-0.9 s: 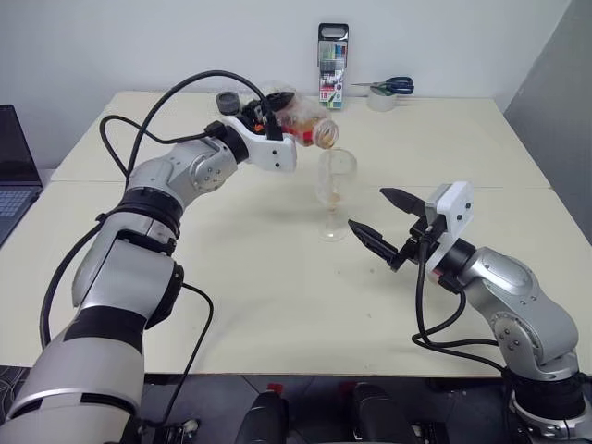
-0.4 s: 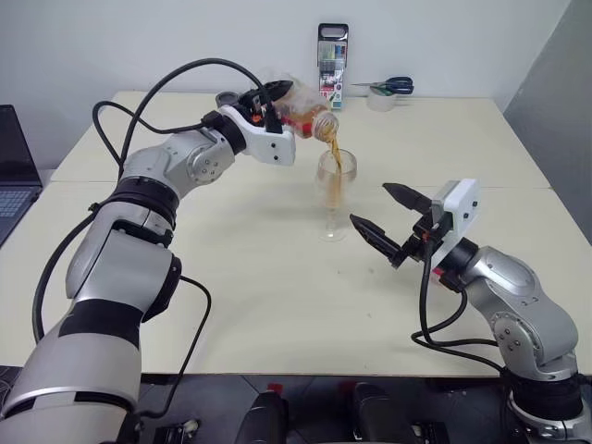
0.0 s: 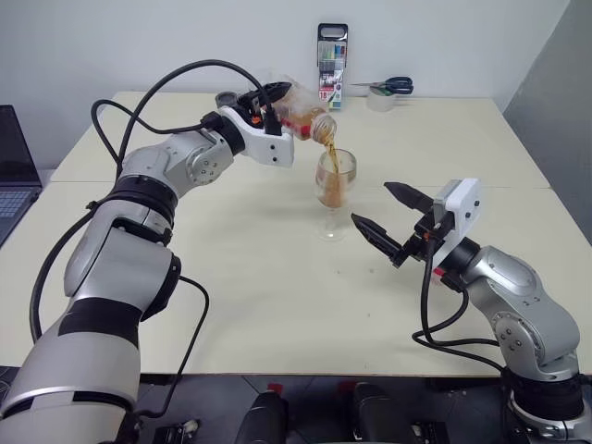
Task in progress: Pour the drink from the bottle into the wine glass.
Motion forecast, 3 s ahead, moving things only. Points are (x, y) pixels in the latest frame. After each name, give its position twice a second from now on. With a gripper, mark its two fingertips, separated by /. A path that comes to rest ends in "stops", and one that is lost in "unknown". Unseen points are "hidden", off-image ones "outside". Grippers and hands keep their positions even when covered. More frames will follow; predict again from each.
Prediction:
clear plastic drink bottle: (293, 106) (294, 104) (294, 103) (295, 107) (295, 111) (291, 110) (218, 173)
left gripper: (292, 84)/(278, 127) (293, 81)/(278, 124) (293, 80)/(278, 122) (294, 85)/(283, 127) (294, 91)/(288, 131) (284, 97)/(292, 131) (198, 173)/(232, 180)
right gripper: (351, 214)/(384, 183) (349, 218)/(381, 189) (348, 221)/(379, 191) (345, 219)/(377, 188) (343, 218)/(375, 185) (338, 216)/(370, 181) (310, 241)/(335, 201)

